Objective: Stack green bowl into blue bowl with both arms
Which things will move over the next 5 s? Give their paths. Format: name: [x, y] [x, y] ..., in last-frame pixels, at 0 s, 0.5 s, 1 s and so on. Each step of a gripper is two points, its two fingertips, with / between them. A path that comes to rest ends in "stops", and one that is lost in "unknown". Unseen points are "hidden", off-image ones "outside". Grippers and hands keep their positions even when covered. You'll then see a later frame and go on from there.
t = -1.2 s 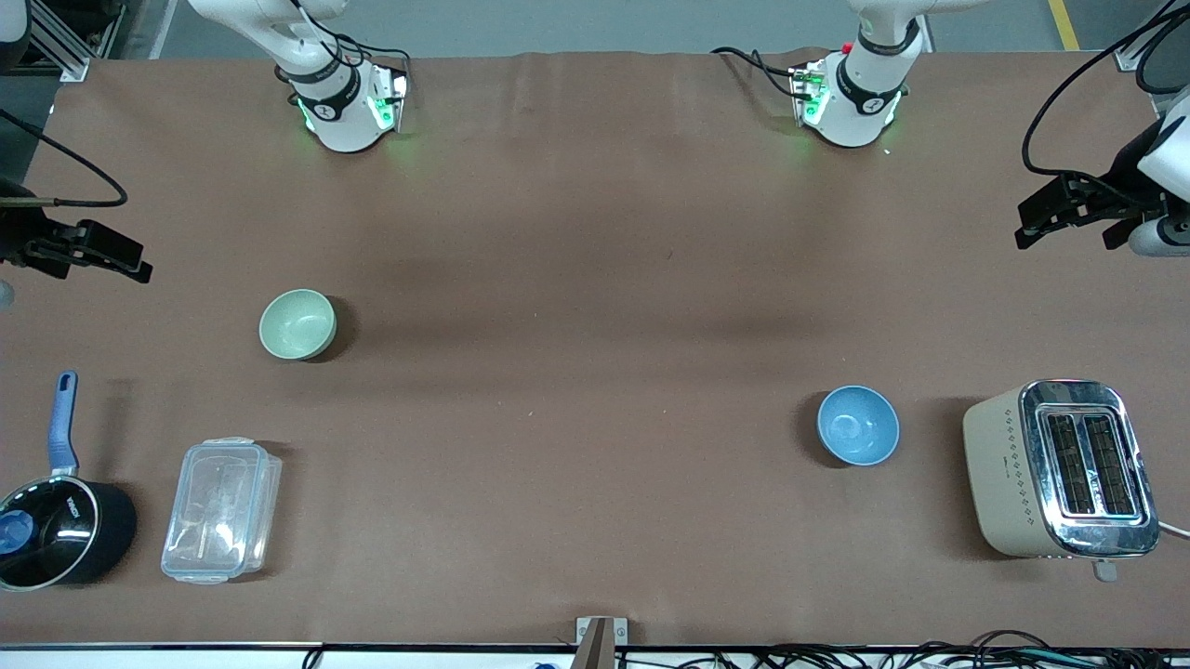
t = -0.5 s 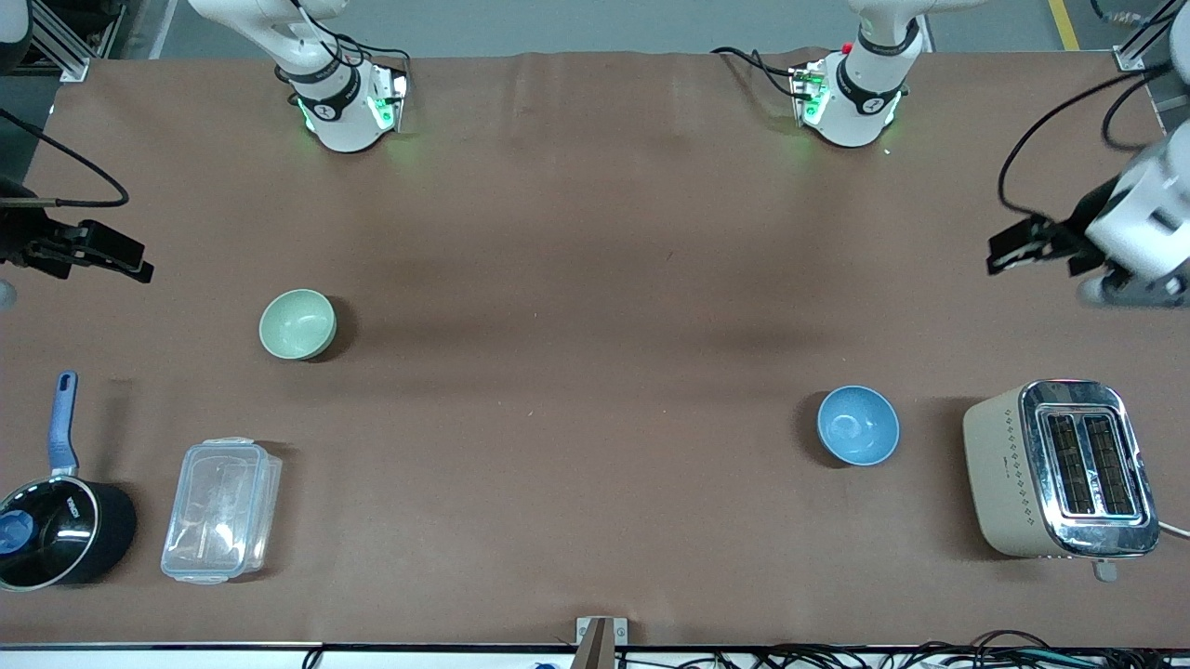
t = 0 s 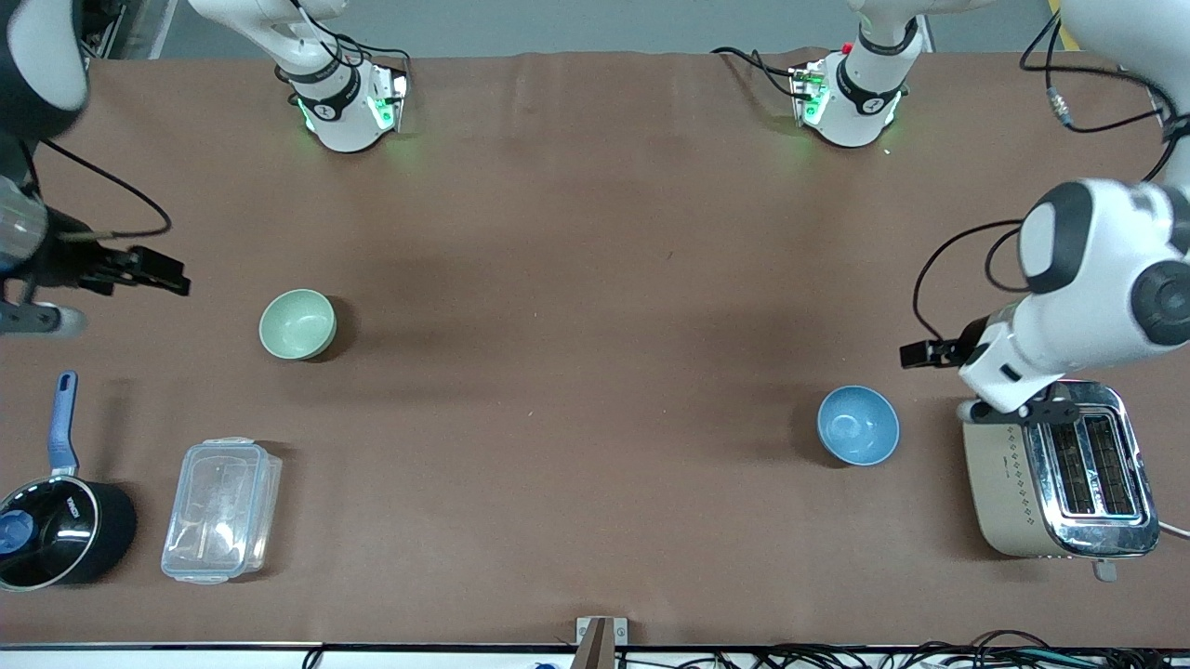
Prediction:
green bowl: [297, 323] [297, 323] [297, 323] [297, 323] [302, 321] [295, 314] [282, 302] [385, 303] [536, 315] [564, 323] [564, 331]
blue bowl: [857, 426] [857, 426] [845, 428] [775, 432] [649, 402] [558, 359] stops
robot's left gripper: [905, 364]/[965, 362] [874, 407]/[924, 403] [871, 422]/[890, 419] [810, 428]/[812, 427] [654, 388]/[656, 387] [583, 340]/[585, 339] [572, 351]/[600, 337] [674, 412]/[722, 384] [853, 414]/[911, 392] [931, 335]/[1002, 322] [965, 293]/[1044, 288]
robot's right gripper: [116, 290]/[185, 290] [199, 336]/[253, 335] [240, 330]/[289, 325] [253, 333]/[299, 326] [277, 330]/[293, 328] [270, 325]/[274, 324] [220, 309]/[224, 309] [346, 300]/[350, 301] [500, 315]/[503, 315] [528, 321]/[531, 321] [528, 327]/[531, 328]

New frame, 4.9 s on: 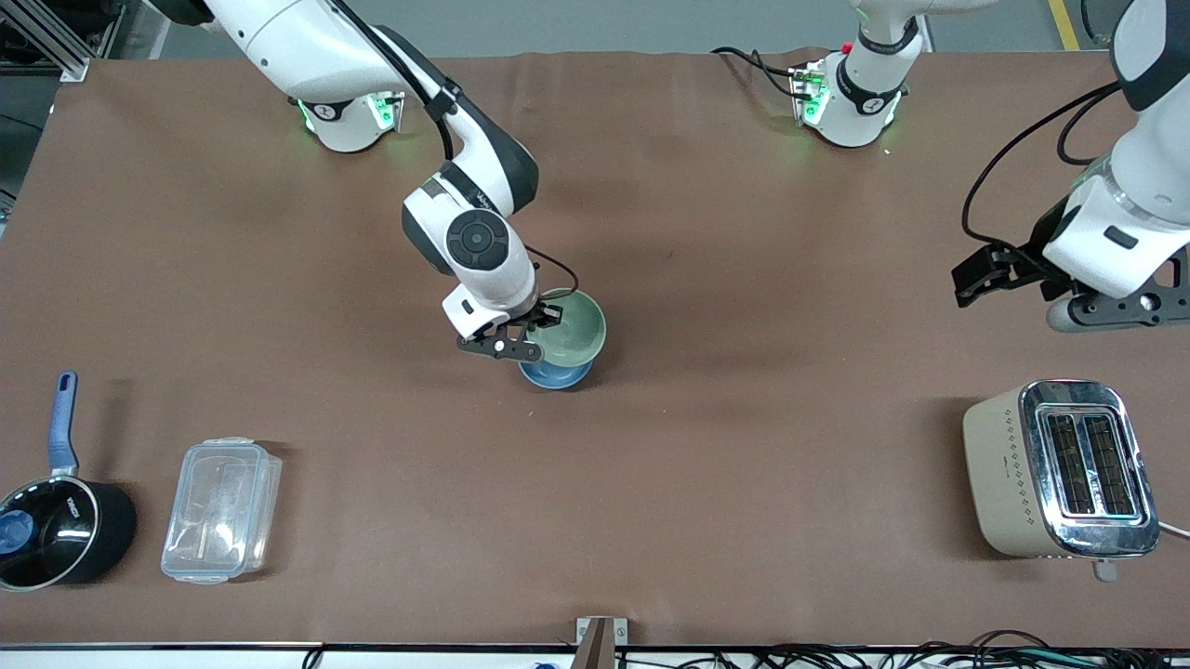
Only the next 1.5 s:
robot's right gripper: [527, 326]/[531, 326] [525, 332]/[529, 333] [481, 337]/[520, 346] [271, 315]/[336, 332]

